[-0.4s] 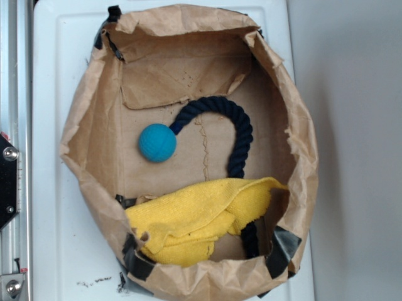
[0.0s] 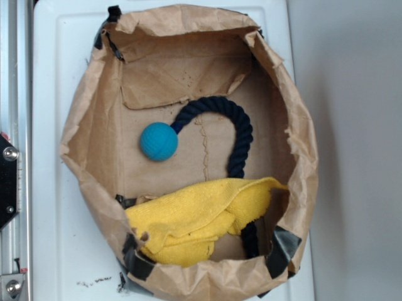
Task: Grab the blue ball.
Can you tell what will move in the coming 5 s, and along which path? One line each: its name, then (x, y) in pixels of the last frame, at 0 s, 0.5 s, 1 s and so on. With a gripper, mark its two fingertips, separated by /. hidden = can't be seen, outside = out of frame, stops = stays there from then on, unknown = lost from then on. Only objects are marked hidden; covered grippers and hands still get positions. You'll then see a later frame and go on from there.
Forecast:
blue ball: (159, 141) (159, 141) (159, 141) (159, 141) hidden (160, 142) (168, 145) (179, 161) (160, 159) (161, 167) hidden
black robot gripper: outside outside (124, 162)/(130, 94) (136, 159)/(141, 96) (161, 174)/(165, 115) (168, 175)/(175, 124) (173, 165)/(183, 127) (179, 177)/(188, 141) (160, 178)/(161, 137) (166, 185)/(163, 139) (170, 179)/(168, 125)

